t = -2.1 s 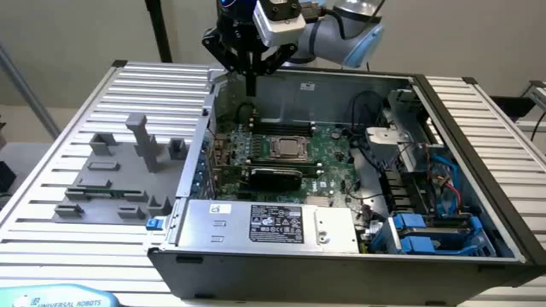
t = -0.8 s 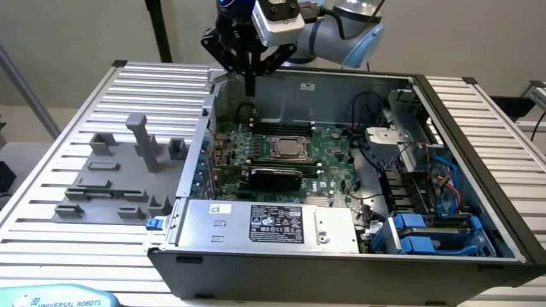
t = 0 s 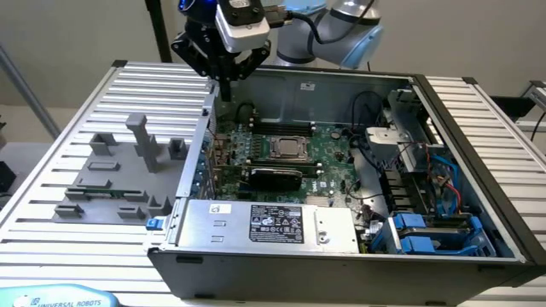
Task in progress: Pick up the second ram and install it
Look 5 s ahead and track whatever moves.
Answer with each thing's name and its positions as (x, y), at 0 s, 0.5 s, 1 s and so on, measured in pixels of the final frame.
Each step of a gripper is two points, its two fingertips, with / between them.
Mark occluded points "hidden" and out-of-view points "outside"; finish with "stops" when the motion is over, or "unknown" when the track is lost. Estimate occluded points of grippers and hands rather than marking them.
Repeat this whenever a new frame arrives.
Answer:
gripper: (228, 98)/(228, 98) (213, 101)/(212, 101) (197, 103)/(196, 103) (181, 105)/(181, 105) (166, 109)/(166, 109) (152, 112)/(151, 112) (137, 115)/(137, 115) (122, 118)/(122, 118) (107, 121)/(107, 121) (92, 124)/(92, 124) (77, 127)/(77, 127)

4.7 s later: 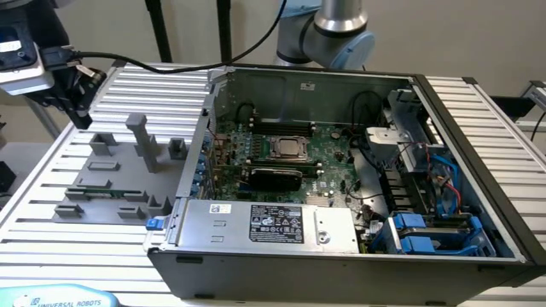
gripper: (86, 125)/(86, 125) (73, 128)/(73, 128) (73, 128)/(72, 127) (73, 128)/(72, 127) (73, 128)/(72, 128) (73, 128)/(73, 128) (74, 129)/(73, 129) (74, 131)/(74, 131) stops

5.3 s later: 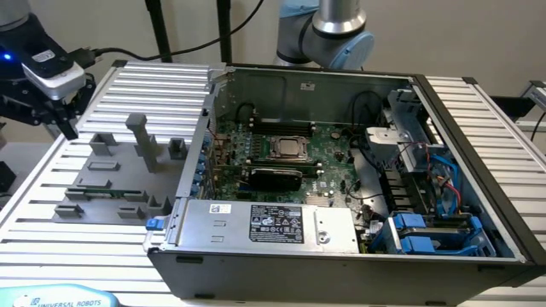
gripper: (74, 136)/(74, 136) (74, 137)/(74, 137) (75, 140)/(75, 140) (76, 142)/(76, 142) (77, 145)/(77, 145) (78, 147)/(78, 148) (79, 150)/(79, 150) (80, 152)/(79, 152) (80, 154)/(80, 154) (81, 156)/(81, 157) (82, 159)/(82, 159)

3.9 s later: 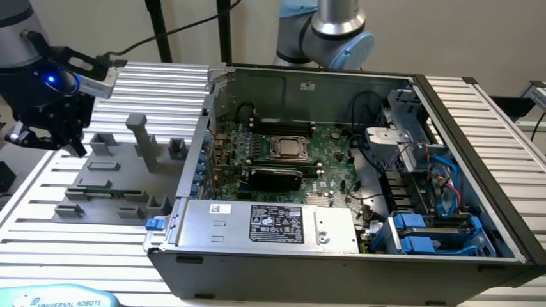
gripper: (80, 154)/(80, 154) (81, 156)/(81, 156) (82, 158)/(82, 158) (84, 160)/(84, 161) (87, 161)/(86, 162) (90, 162)/(89, 162) (93, 164)/(92, 164) (95, 166)/(95, 167) (99, 168)/(97, 172) (103, 167)/(98, 179) (105, 169)/(99, 183)

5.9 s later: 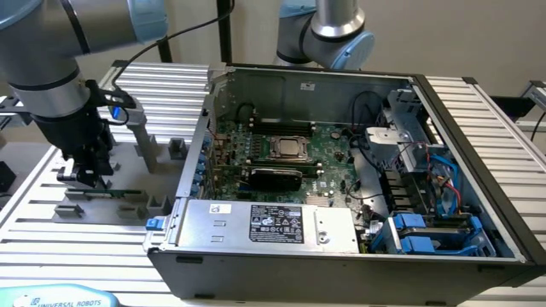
gripper: (108, 175)/(102, 189) (110, 178)/(104, 193) (111, 182)/(105, 197) (112, 185)/(107, 199) (112, 185)/(107, 199) (112, 189)/(110, 197) stops

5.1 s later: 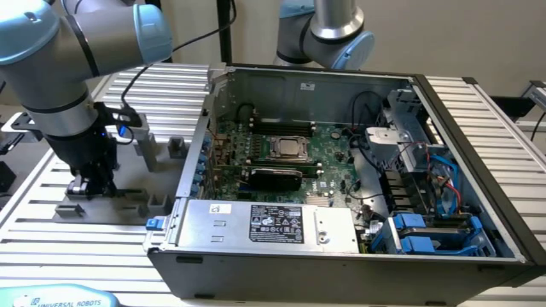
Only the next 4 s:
green RAM stick: (105, 193) (104, 192) (103, 189) (100, 182) (97, 175) (94, 168) (92, 161) (94, 151) (96, 141)
gripper: (112, 192)/(111, 194) (112, 192)/(111, 194) (110, 190)/(109, 191) (107, 184)/(106, 186) (102, 176)/(101, 178) (98, 168)/(97, 170) (95, 160)/(94, 161) (96, 150)/(95, 152) (101, 141)/(100, 142)

